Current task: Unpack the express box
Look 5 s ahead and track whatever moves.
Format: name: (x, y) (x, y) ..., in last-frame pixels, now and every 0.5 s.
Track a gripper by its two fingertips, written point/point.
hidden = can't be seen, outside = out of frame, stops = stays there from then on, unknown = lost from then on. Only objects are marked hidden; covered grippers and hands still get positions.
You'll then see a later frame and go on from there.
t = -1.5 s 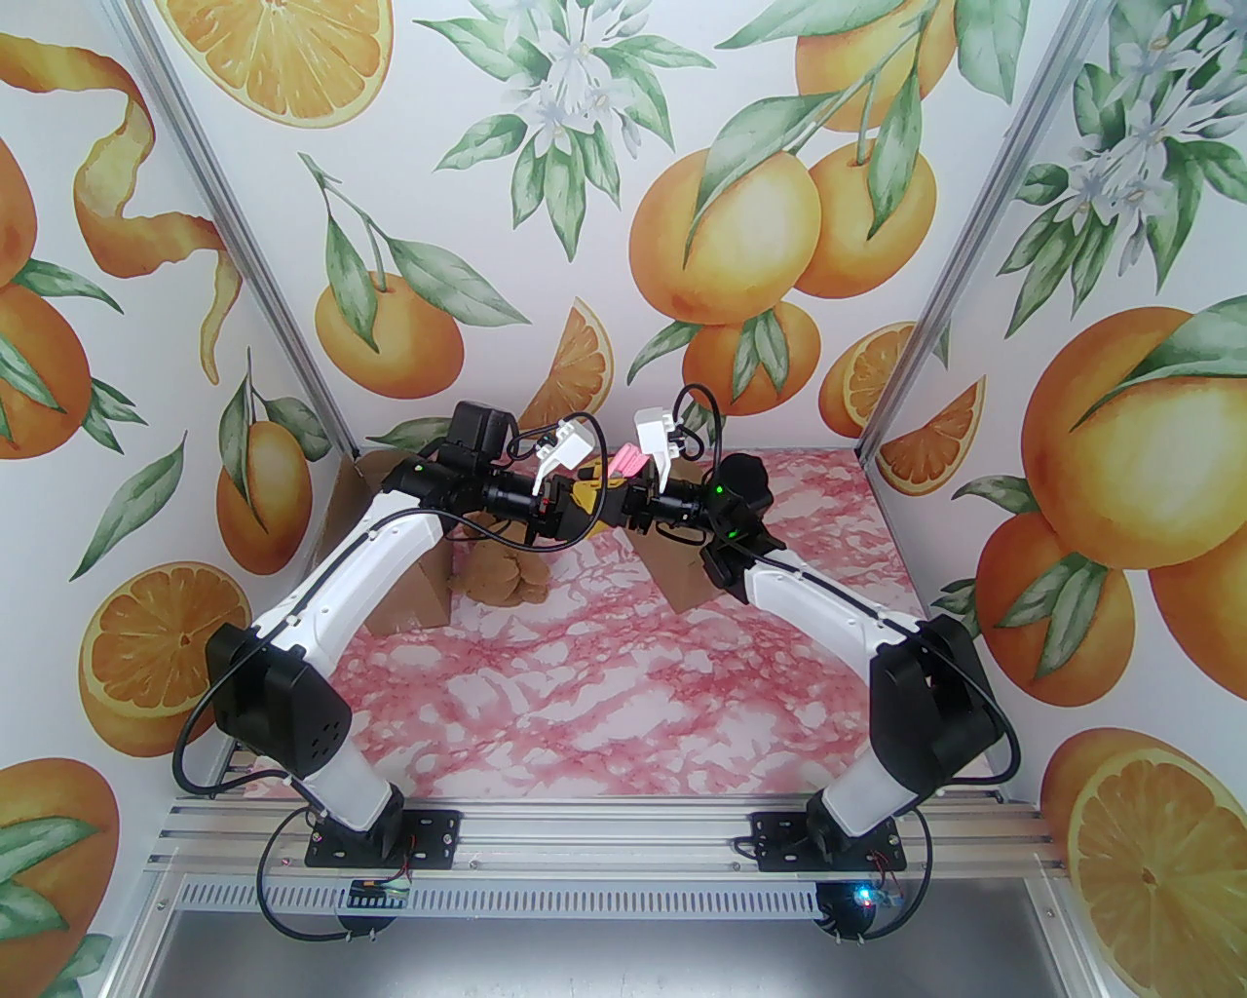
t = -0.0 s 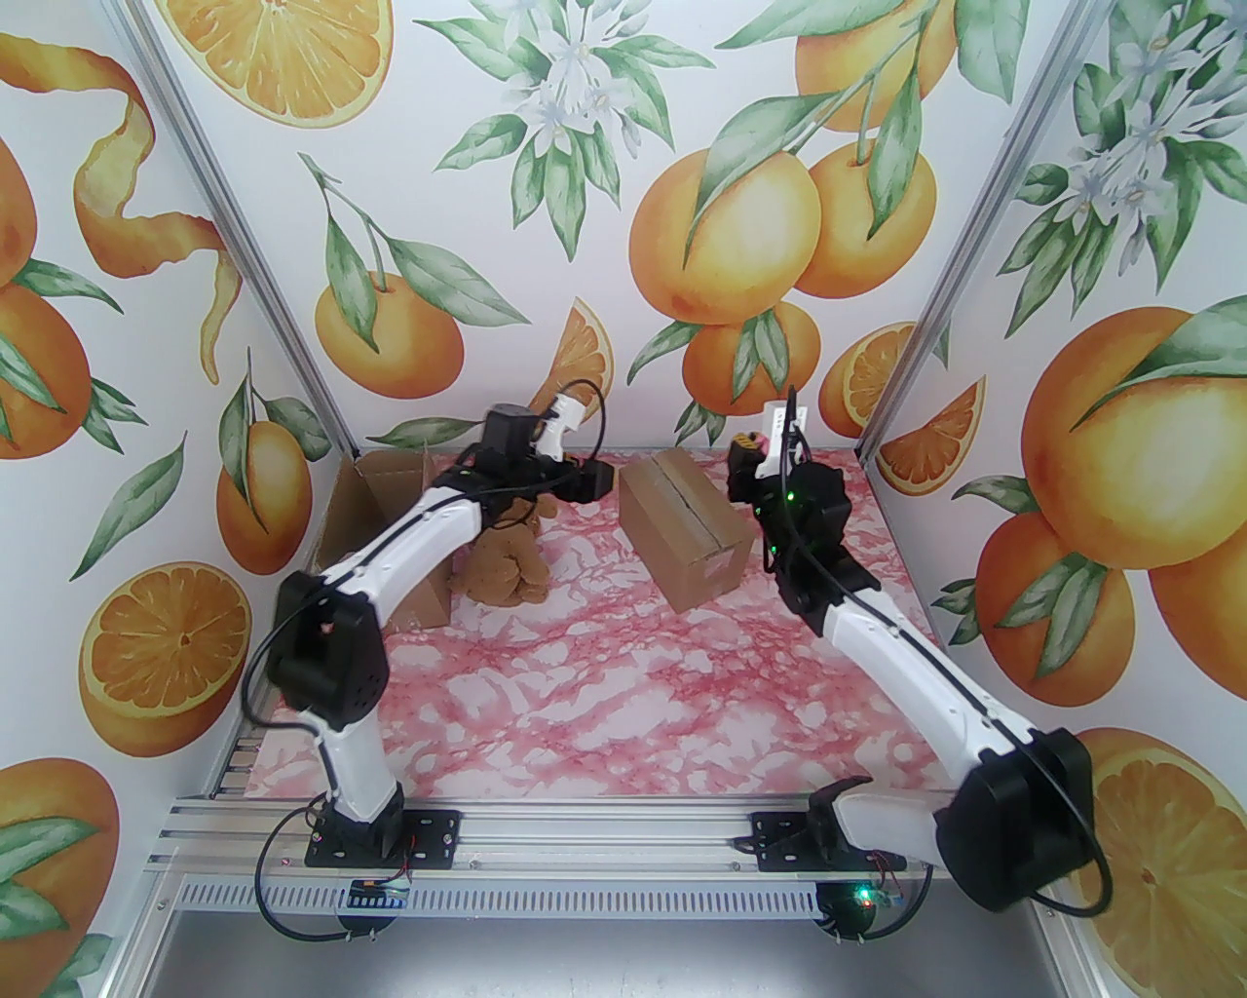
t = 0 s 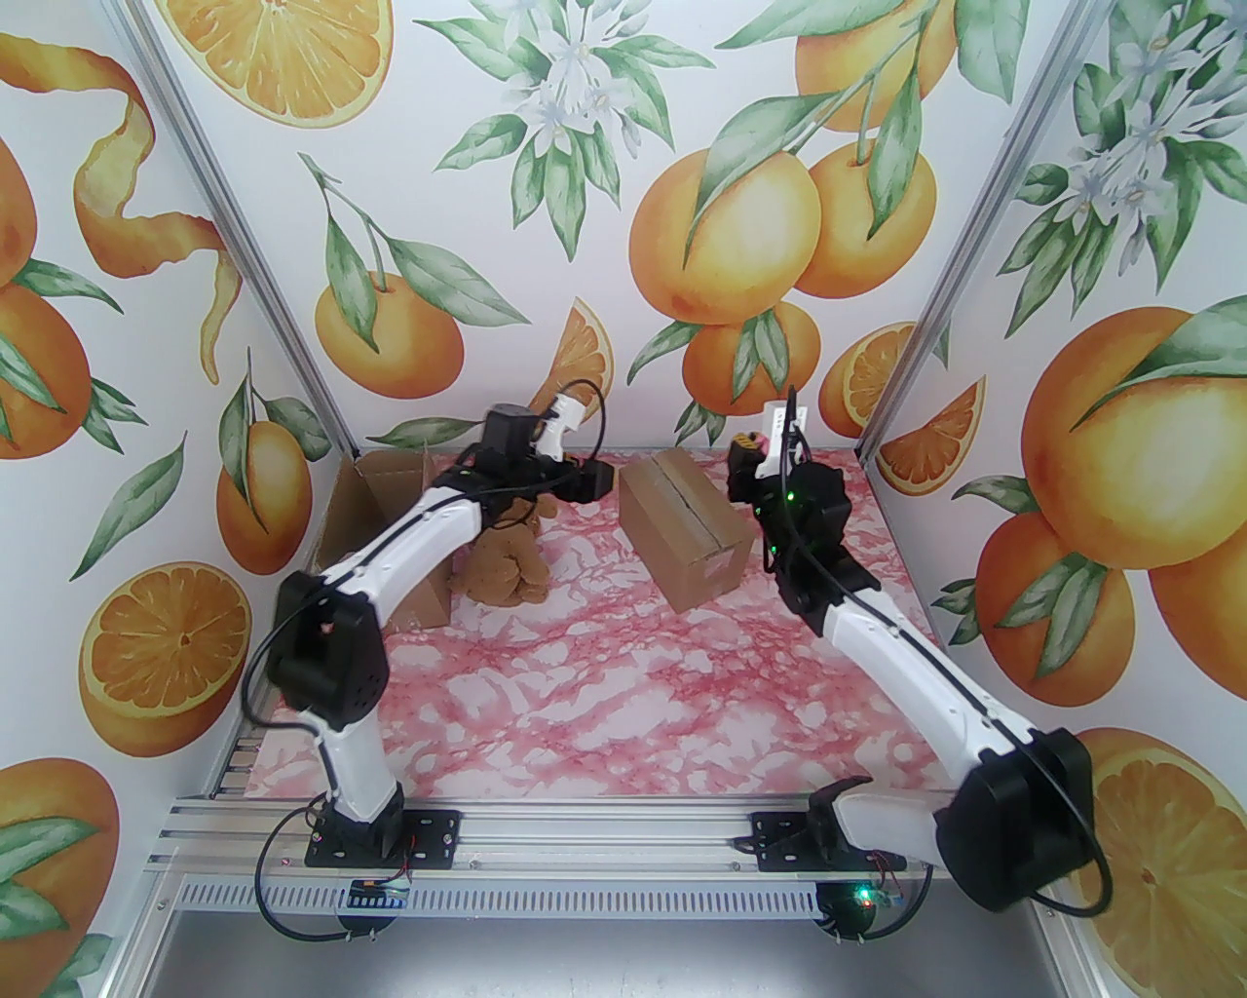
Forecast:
taped cardboard box: (686, 528) (681, 531) (675, 534) (671, 549) (667, 567) stops
left gripper: (612, 474)/(612, 481) (630, 487)/(630, 496) (649, 500)/(649, 510) (652, 529)/(651, 538) (651, 561)/(649, 570) (638, 507)/(637, 516) (631, 477)/(631, 487) (613, 490)/(626, 508) (595, 493)/(620, 532) (603, 525)/(625, 579) (605, 536)/(627, 597)
right gripper: (740, 443)/(752, 443) (731, 477)/(741, 477) (721, 511)/(731, 511) (723, 510)/(733, 510) (728, 499)/(737, 499) (682, 475)/(692, 475) (647, 467)/(657, 467) (640, 461)/(650, 461) (640, 457)/(649, 457) stops

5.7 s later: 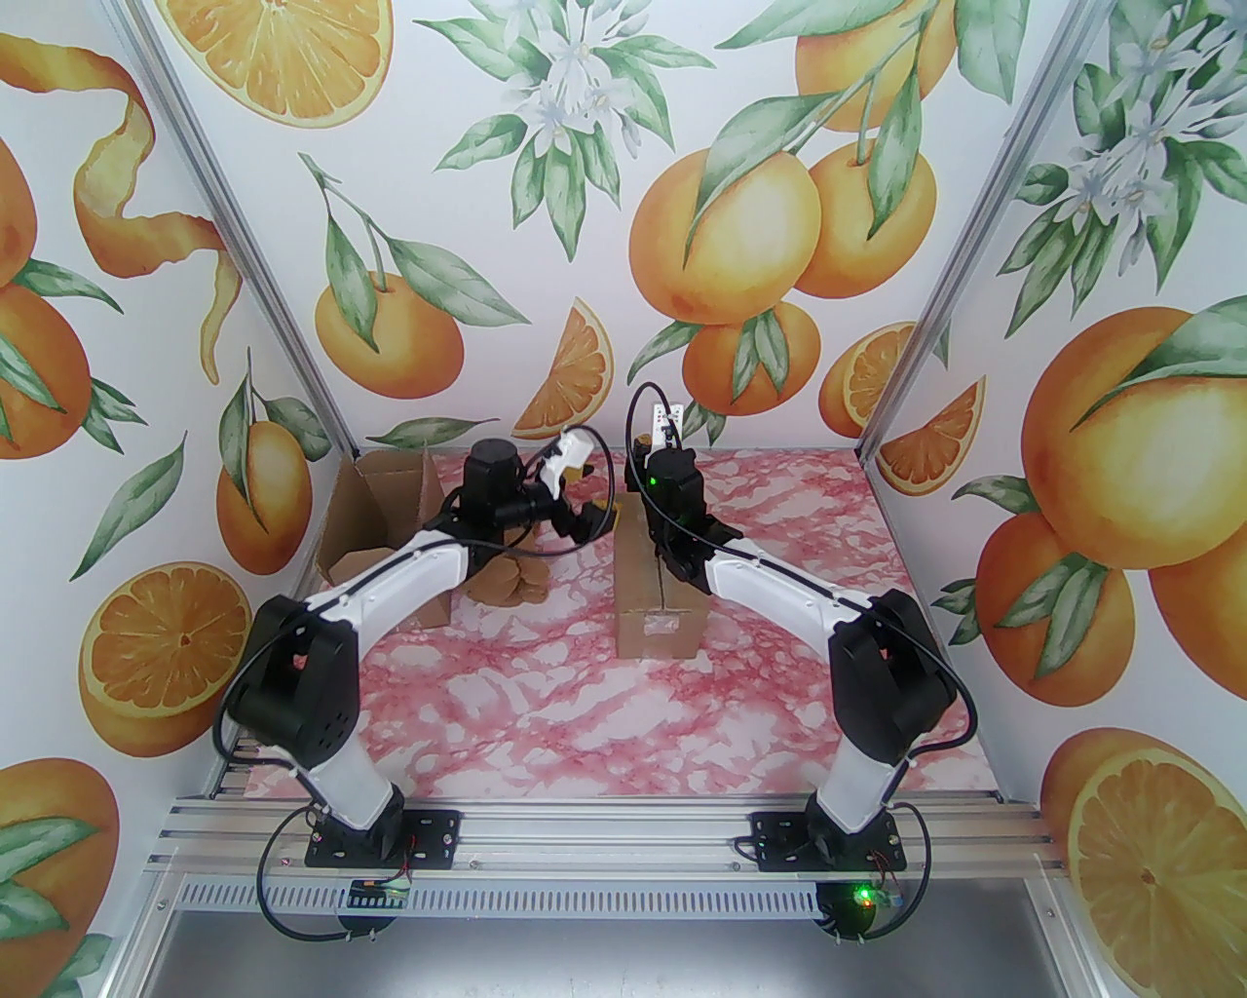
left gripper: (590, 468)/(618, 515) (599, 479)/(626, 508) (602, 486)/(629, 512) (601, 484)/(628, 510) (599, 488)/(627, 513) (596, 520)/(623, 561) (593, 570)/(616, 636) (619, 580)/(632, 658) (641, 587)/(646, 665) (651, 593)/(655, 655) (649, 587)/(659, 641)
right gripper: (637, 448)/(647, 448) (639, 449)/(649, 449) (637, 452)/(647, 452) (636, 459)/(645, 459) (638, 466)/(648, 466) (639, 470)/(649, 470) (639, 472)/(649, 472) (641, 475)/(651, 475) (644, 478)/(653, 478) (645, 480)/(655, 480) (643, 491)/(653, 491)

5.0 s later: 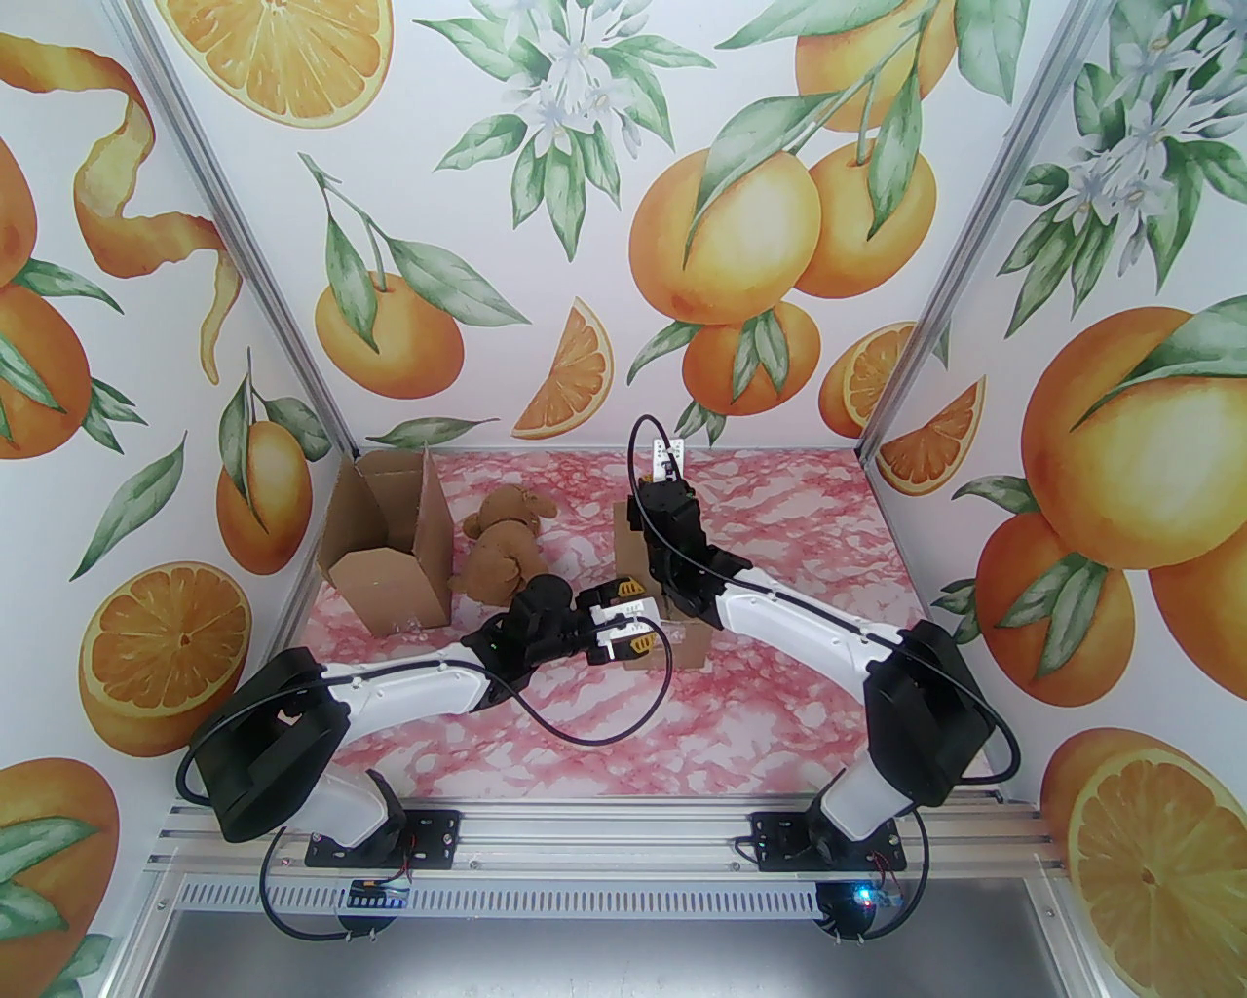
taped cardboard box: (662, 583) (662, 575) (662, 563) (664, 556) (666, 549) (671, 552) (677, 557) stops
left gripper: (649, 587)/(659, 641) (639, 579)/(655, 630) (627, 567)/(649, 616) (626, 563)/(649, 607) (624, 558)/(649, 598) (622, 555)/(649, 594) (620, 551)/(649, 592) (620, 547)/(649, 588) (610, 547)/(640, 588) (602, 508)/(636, 548) (617, 473)/(649, 506)
right gripper: (643, 491)/(653, 491) (647, 501)/(657, 501) (649, 511)/(659, 511) (655, 515)/(665, 515) (661, 520)/(671, 520) (665, 522)/(675, 522) (669, 525)/(679, 525) (672, 524)/(682, 524) (679, 512)/(689, 512) stops

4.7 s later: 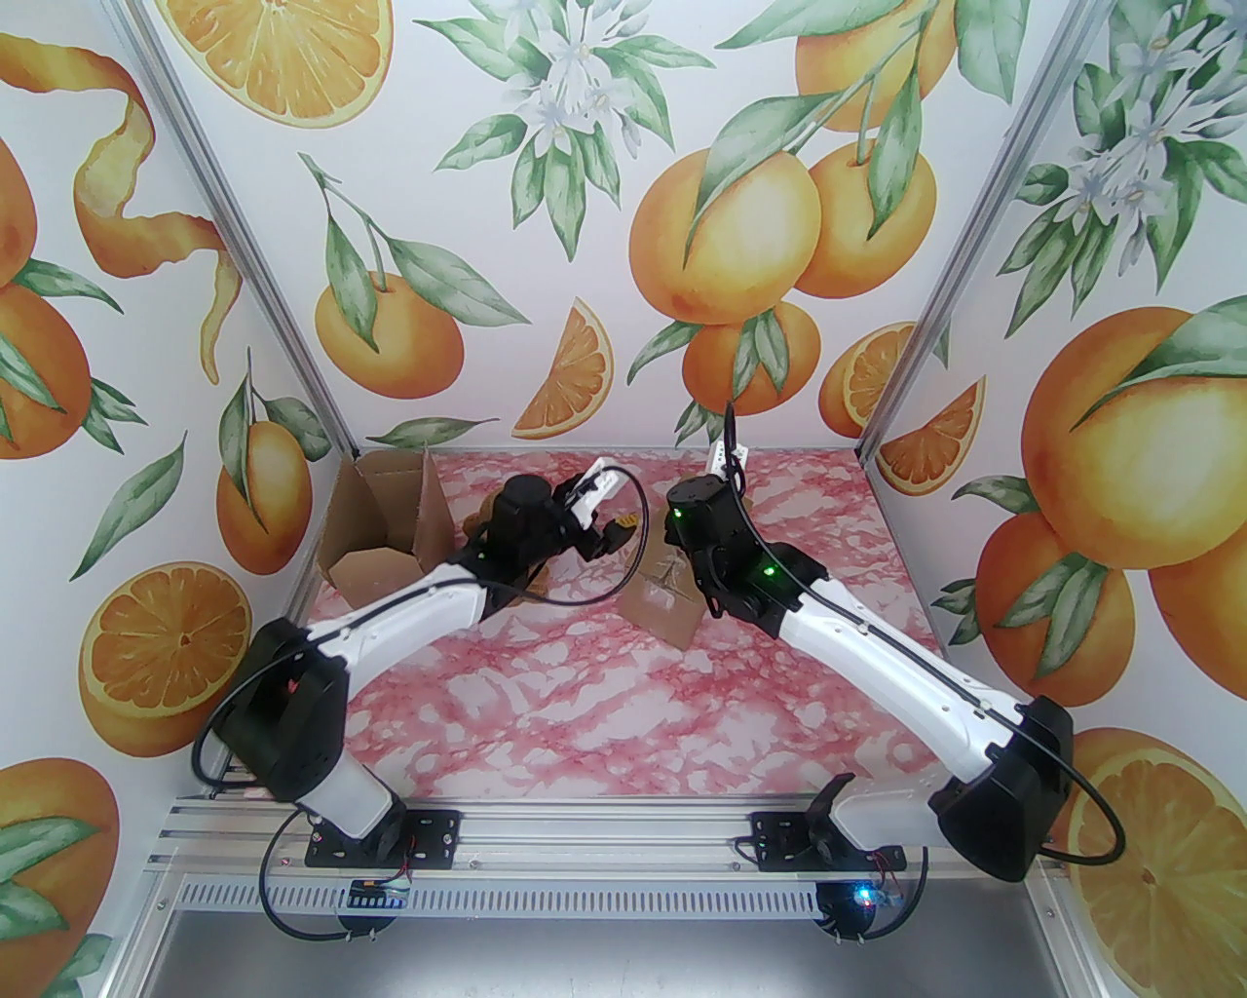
left gripper: (600, 480)/(637, 520) (629, 468)/(657, 495) (645, 467)/(667, 488) (662, 491)/(684, 511) (666, 496)/(687, 515) (665, 496)/(685, 514) (660, 500)/(678, 517) (648, 512)/(663, 529) (641, 521)/(654, 540) (650, 514)/(671, 550) (664, 483)/(687, 531)
right gripper: (684, 503)/(694, 503) (691, 511)/(701, 511) (682, 525)/(692, 525) (669, 550)/(678, 550) (688, 563)/(698, 563) (714, 572)/(726, 573) (729, 563)/(740, 564) (723, 526)/(734, 527) (717, 491)/(727, 491) (708, 460)/(718, 460) (749, 448)/(758, 447)

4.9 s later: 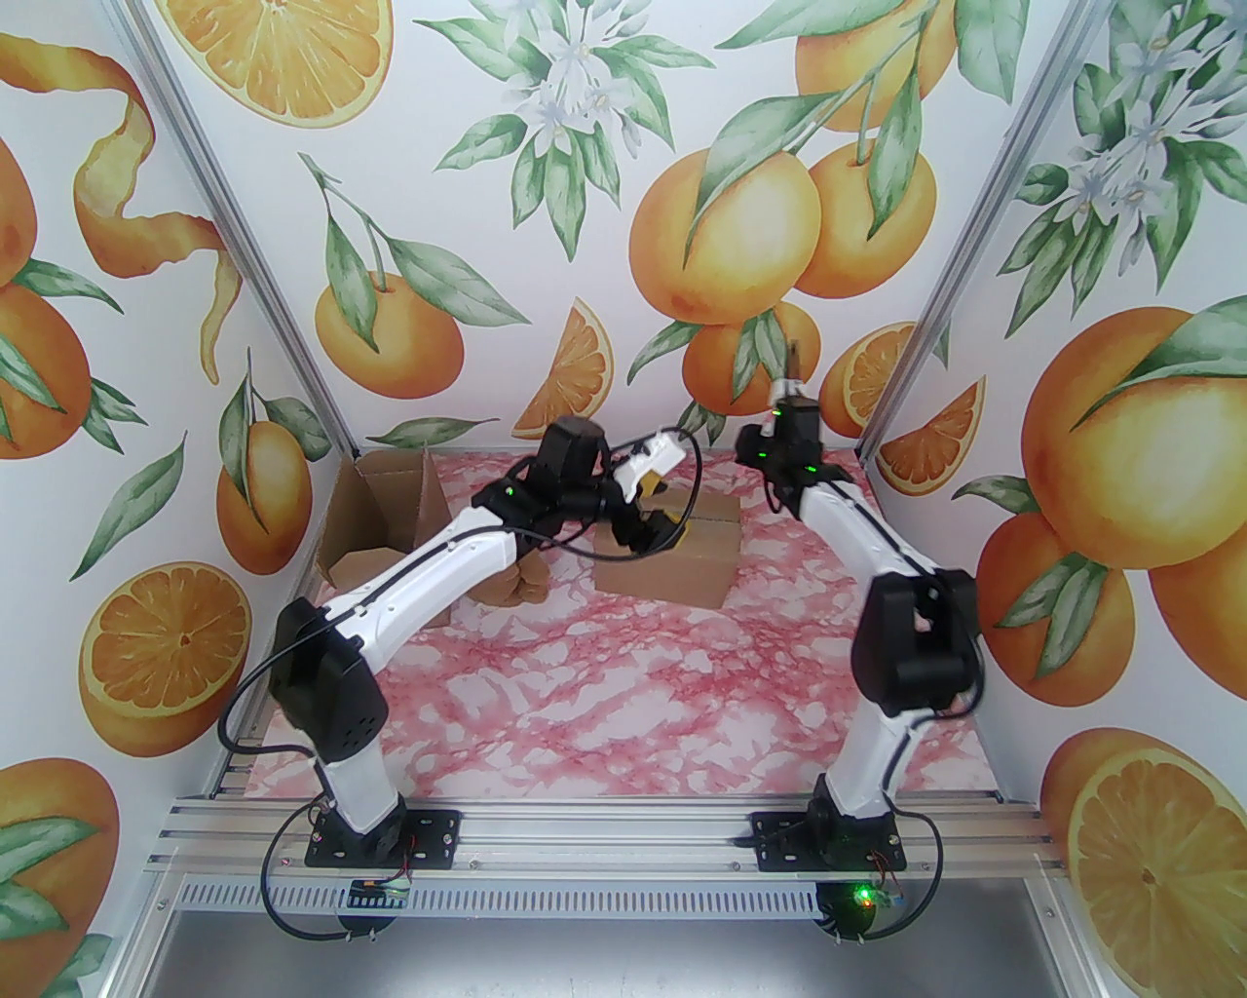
pink utility knife: hidden hidden (814, 534) (817, 525) (808, 527) (796, 533) (789, 536) (787, 535) (789, 540) (794, 544) (801, 544)
left gripper: (662, 481)/(686, 530) (671, 487)/(692, 534) (679, 493)/(697, 539) (700, 498)/(710, 552) (708, 501)/(714, 560) (711, 503)/(715, 565) (709, 503)/(713, 567) stops
right gripper: (742, 441)/(752, 441) (779, 480)/(785, 476) (816, 519)/(819, 512) (831, 523)/(833, 514) (821, 521)/(823, 512) (808, 523)/(810, 513) (801, 526)/(803, 517) (799, 525)/(801, 515) (799, 531)/(801, 521) (802, 536)/(804, 526) (808, 536)/(809, 526)

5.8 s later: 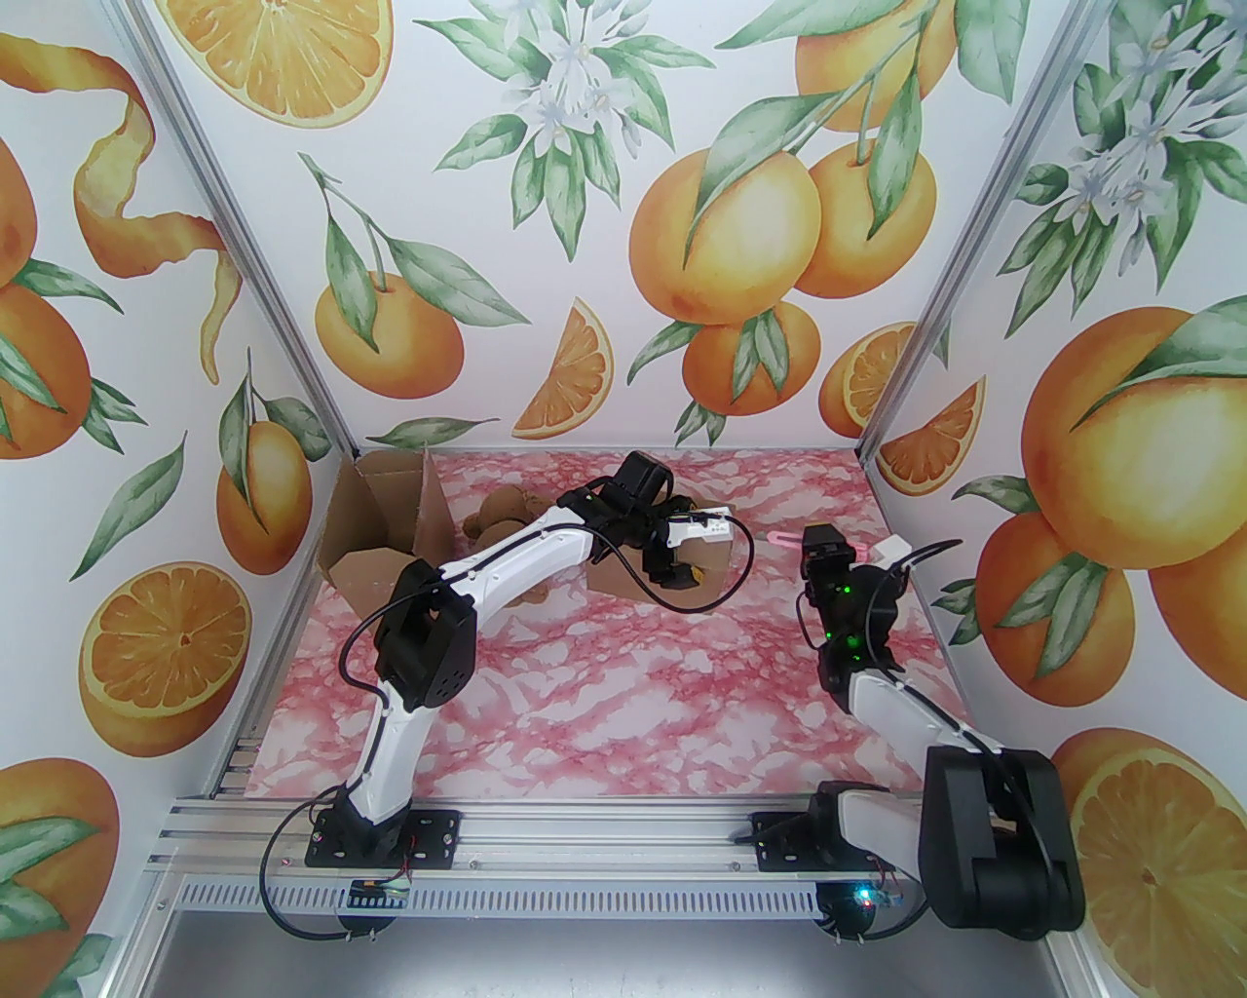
pink utility knife: (813, 544) (797, 531) (797, 537) (798, 552) (807, 557) (814, 530) (804, 523) (795, 524) (793, 525) stops
right gripper: (818, 536)/(818, 526) (801, 520)/(801, 510) (801, 527)/(801, 517) (802, 542)/(802, 532) (811, 548)/(811, 538) (814, 523)/(814, 513) (805, 513)/(805, 503) (797, 515)/(797, 505) stops

